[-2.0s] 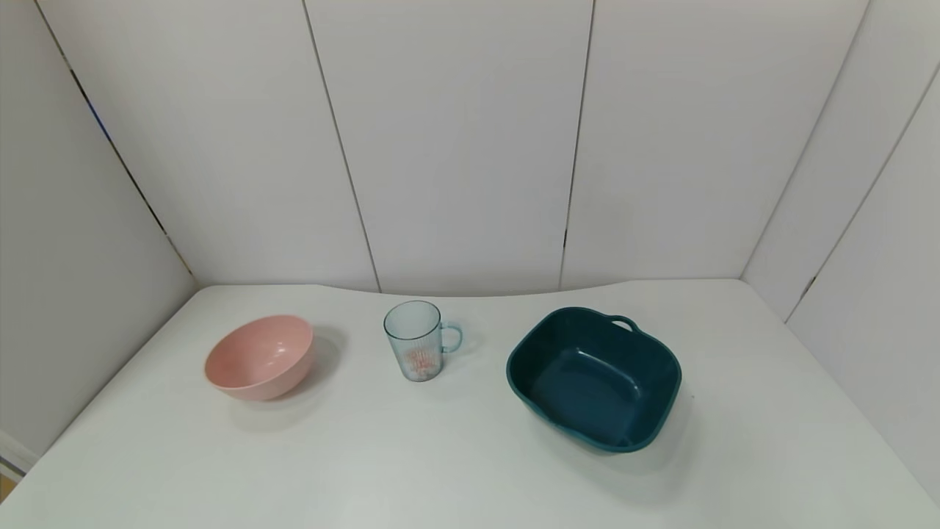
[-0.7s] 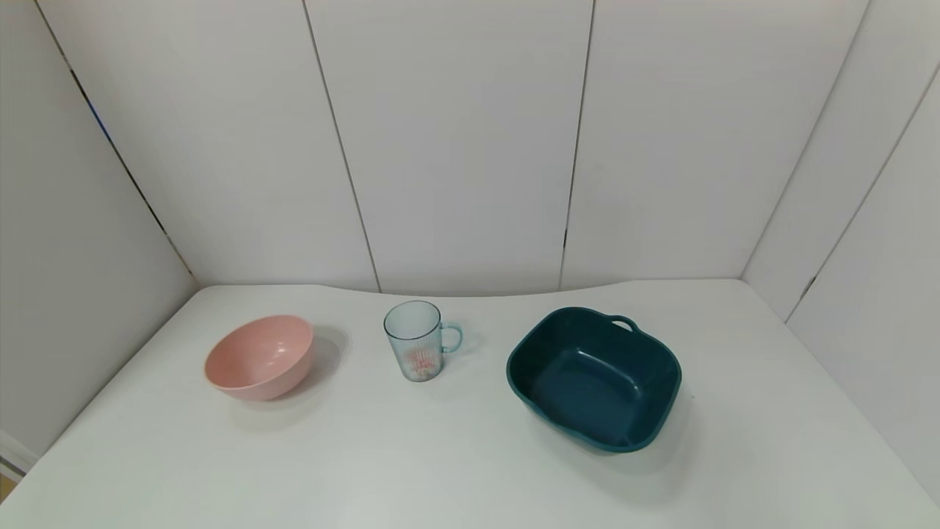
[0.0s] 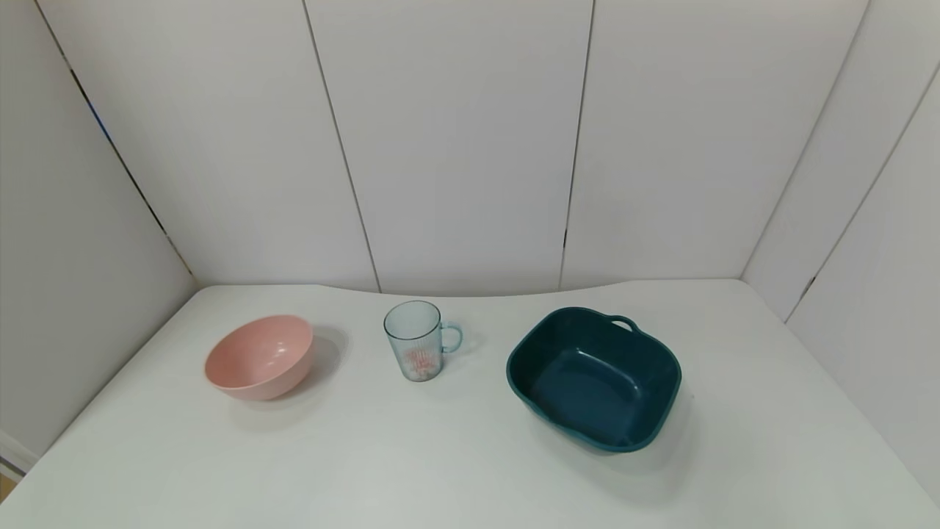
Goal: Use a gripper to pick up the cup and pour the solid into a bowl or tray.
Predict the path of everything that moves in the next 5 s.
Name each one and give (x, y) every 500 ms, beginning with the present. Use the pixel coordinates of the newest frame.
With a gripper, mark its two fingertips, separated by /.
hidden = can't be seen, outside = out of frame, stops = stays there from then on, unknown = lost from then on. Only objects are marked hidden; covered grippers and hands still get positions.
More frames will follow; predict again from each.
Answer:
robot's left gripper: outside outside/(50, 444) (172, 328)/(258, 355) (294, 341)/(355, 371) (346, 356)/(399, 384) (366, 358)/(417, 385) (370, 363)/(420, 383) (376, 356)/(426, 374) (384, 348)/(433, 364) (390, 337)/(438, 354) (397, 339)/(444, 355)

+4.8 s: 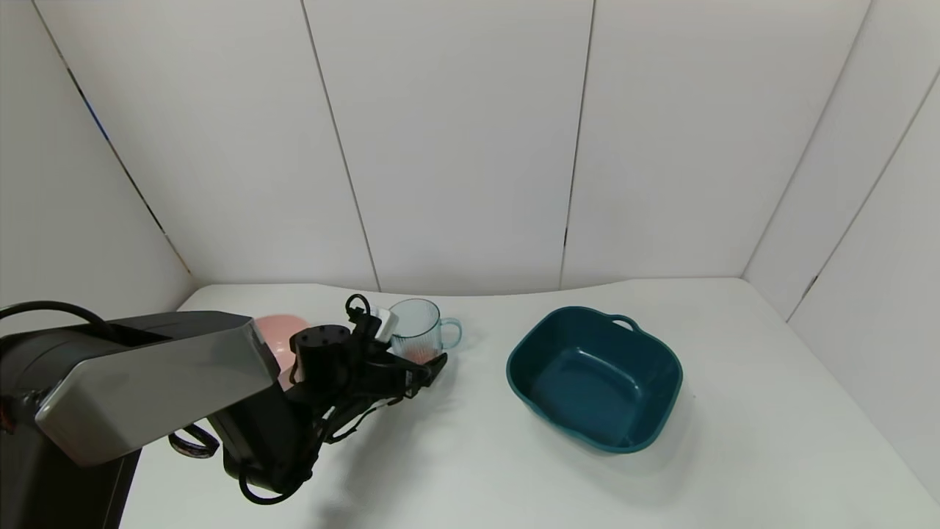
clear blue cup: (417, 338) (417, 338) (419, 336) (419, 336) (411, 325) (385, 301) (313, 273) (229, 267) (184, 282) (171, 297) (176, 303)
robot's left gripper: (395, 339)/(442, 356) (399, 338)/(447, 355) (405, 339)/(441, 352) (405, 340)/(440, 352) (400, 338)/(436, 350) (365, 308)/(406, 319) (286, 273)/(334, 283) (196, 277)/(252, 288) (139, 287)/(199, 303) (121, 303)/(179, 326) (120, 308)/(172, 337)

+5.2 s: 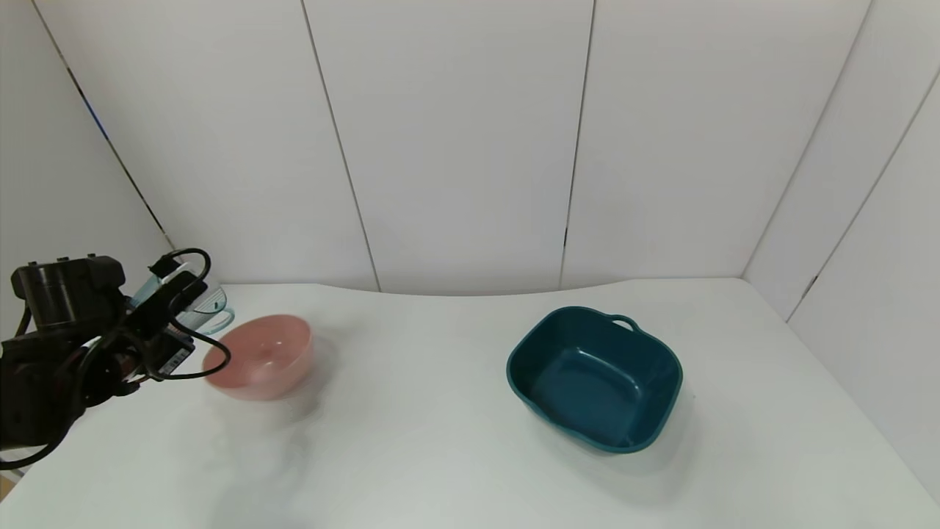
robot's left gripper: (129, 304)/(179, 336) (143, 299)/(185, 337) (147, 296)/(179, 339) (146, 295)/(169, 342) (148, 295)/(162, 344) (155, 293)/(163, 343) (162, 295)/(165, 346) (159, 293)/(157, 345) (158, 290)/(154, 343) stops

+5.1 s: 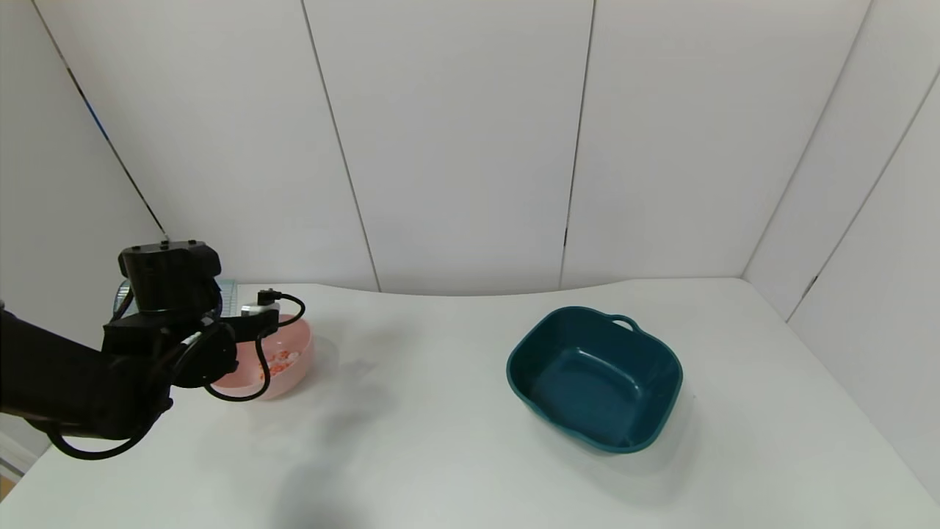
clear blue cup: (178, 312) (194, 302) (211, 293) (245, 283) (291, 273) (345, 266) (386, 271) (424, 288) (449, 305) (459, 317) (462, 323)
robot's left gripper: (155, 279)/(156, 332) (143, 269)/(166, 316) (176, 278)/(212, 317) (202, 282)/(244, 316) (255, 271)/(303, 295) (323, 266)/(370, 276) (372, 278)/(415, 284) (405, 297)/(445, 302) (432, 313)/(470, 319) (439, 324)/(476, 330) (442, 327)/(478, 333)

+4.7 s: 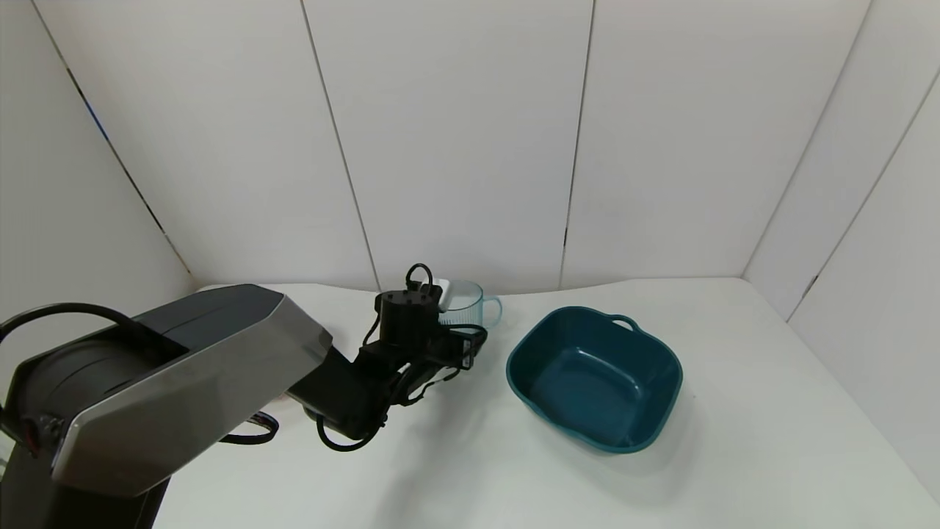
robot's left gripper: (441, 324)/(478, 331) (442, 330)/(478, 337) (439, 332)/(483, 341) (433, 330)/(482, 340) (413, 325)/(467, 339) (378, 309)/(440, 329) (320, 277)/(396, 299) (211, 280)/(305, 306) outside/(120, 339) outside outside

